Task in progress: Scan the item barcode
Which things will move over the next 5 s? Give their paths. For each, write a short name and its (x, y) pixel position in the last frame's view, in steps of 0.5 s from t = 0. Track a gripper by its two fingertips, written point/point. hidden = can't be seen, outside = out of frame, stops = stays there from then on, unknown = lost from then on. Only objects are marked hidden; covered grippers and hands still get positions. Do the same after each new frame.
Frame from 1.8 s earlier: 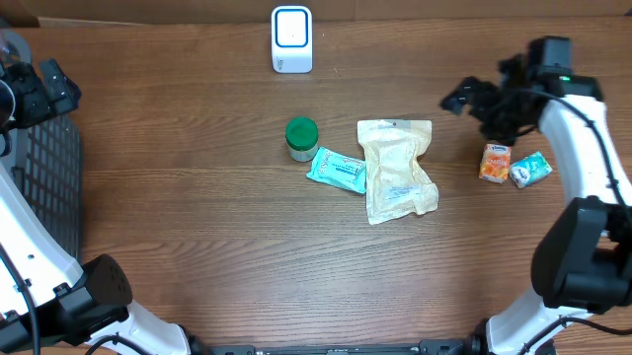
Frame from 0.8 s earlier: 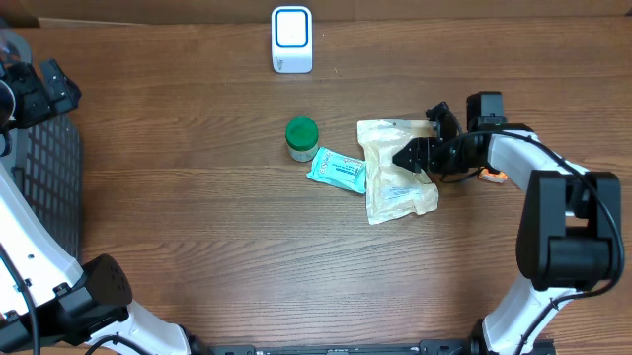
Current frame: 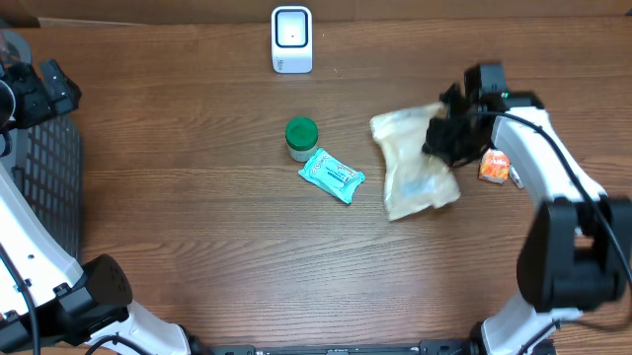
beige snack pouch with brown label: (415, 162) (431, 138) (449, 153) (463, 165) (463, 165) (478, 168) (428, 161) (368, 159) (345, 159) (345, 159) (354, 158)
small orange tissue pack: (495, 163) (495, 163) (496, 163) (497, 164) (497, 164) hidden hidden hidden (507, 169) stops
robot's right gripper: (425, 150)/(425, 150) (450, 141)/(450, 141) (416, 161)/(436, 149) (396, 168)/(425, 160) (428, 173)/(450, 175) (460, 172)/(462, 172) (409, 162)/(409, 162) (352, 152)/(352, 152) (380, 158)/(389, 163) (353, 172)/(380, 177) (312, 165)/(353, 139)

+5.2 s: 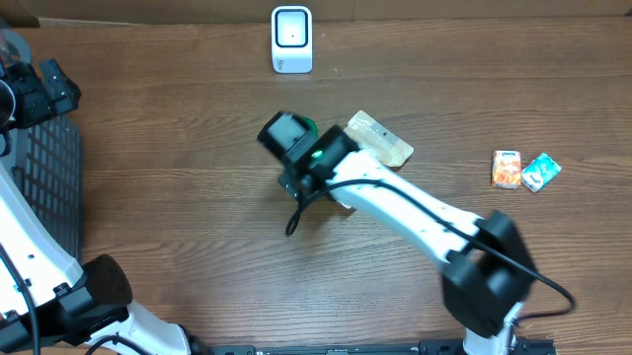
beige snack pouch with brown label: (359, 158) (359, 158) (380, 158) (356, 135) (332, 112) (332, 151) (366, 168) (380, 170) (380, 170) (380, 170) (387, 145)
robot's right gripper: (305, 183)/(339, 149) (322, 189)/(344, 157) (343, 170)/(346, 167) (337, 158)/(337, 158) (324, 96)/(324, 96) (338, 130)/(338, 130) (385, 141)/(397, 148) (389, 123)/(422, 136) (346, 188)/(371, 189) (401, 205)/(405, 206) (429, 149)/(435, 151)

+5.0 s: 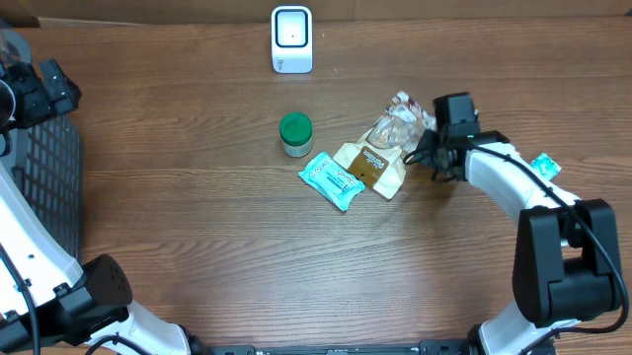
beige snack pouch with brown label: (387, 145) (386, 141) (386, 141) (404, 149) (426, 158) (447, 168) (448, 169) (448, 169) (448, 169) (429, 171) (403, 180)
robot's left gripper: (10, 122)/(72, 94) (10, 122)/(72, 94) (10, 122)/(72, 94) (10, 122)/(72, 94) (10, 122)/(72, 94) (14, 122)/(73, 92) (148, 79)/(148, 79) (351, 100)/(351, 100) (398, 129)/(398, 129) (389, 128)/(389, 128) (368, 136)/(369, 136)
robot's right gripper: (429, 149)/(435, 151) (388, 134)/(406, 142) (376, 125)/(395, 136) (360, 140)/(379, 152) (392, 160)/(415, 173) (409, 167)/(445, 178) (473, 137)/(508, 158) (467, 147)/(494, 162) (461, 156)/(484, 169) (419, 168)/(442, 173) (399, 174)/(425, 182)

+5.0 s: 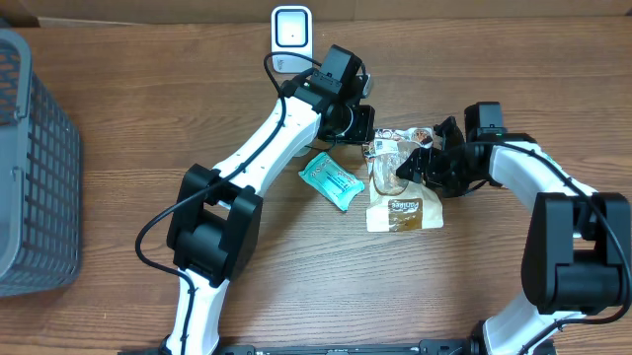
beige snack pouch with brown label: (403, 180) (403, 180) (403, 180) (405, 180) (400, 182) (395, 181) (394, 162) (349, 132) (349, 88) (348, 43) (341, 20)
robot's left gripper: (368, 136)/(369, 136) (385, 157)/(385, 157) (381, 162)/(382, 162) (380, 172)/(380, 172) (379, 172)/(380, 172) (377, 172)/(377, 172) (330, 93)/(330, 93) (116, 95)/(173, 79) (64, 111)/(122, 88) stops
robot's right gripper: (399, 174)/(425, 182) (411, 161)/(437, 173) (415, 168)/(443, 179) (417, 174)/(438, 181) (396, 175)/(406, 181) (397, 186)/(398, 186) (415, 151)/(415, 151) (347, 134)/(347, 134) (343, 113)/(343, 113) (357, 7)/(357, 7) outside

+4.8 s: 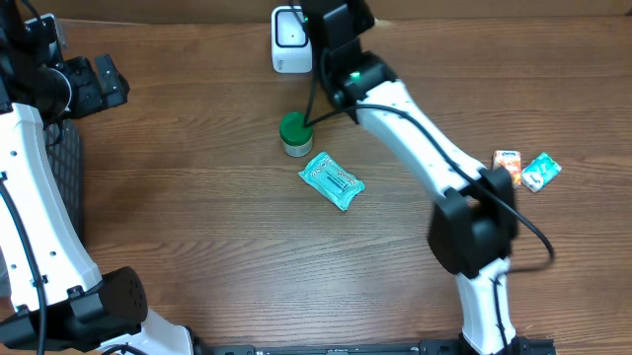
beige snack pouch with brown label: (348, 17) (331, 25) (323, 29) (351, 34) (422, 80) (499, 144) (518, 166) (522, 176) stops
robot's right gripper: outside (332, 25)/(332, 25) (333, 26)/(333, 26) (336, 22)/(336, 21) (416, 77)/(418, 77) (525, 131)/(525, 131) (523, 152)/(555, 173) (444, 95)/(469, 104) (344, 159)/(366, 156) (338, 184)/(356, 179) (345, 187)/(346, 187)

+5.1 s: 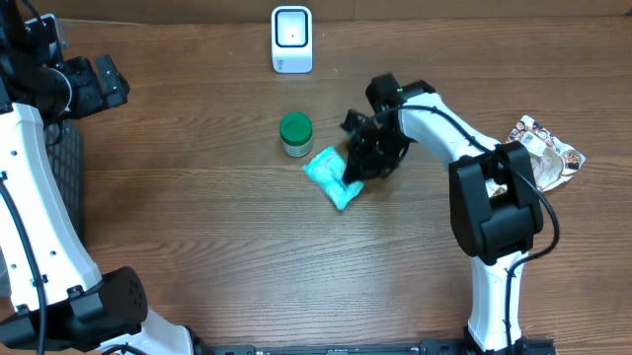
teal wet wipes pack: (333, 178) hidden (373, 146) (369, 165) (371, 164) (380, 157) (390, 149) (390, 149) (387, 151) (383, 154) (379, 160)
robot's right gripper: (348, 180)/(348, 180) (387, 148)/(387, 148) (373, 174)/(392, 165) (341, 181)/(356, 174) (381, 130)/(385, 131) (369, 192)/(372, 192) (405, 170)/(411, 171) (405, 126)/(423, 131) (405, 135)/(422, 142) (393, 148)/(401, 151) (392, 155)/(392, 155)

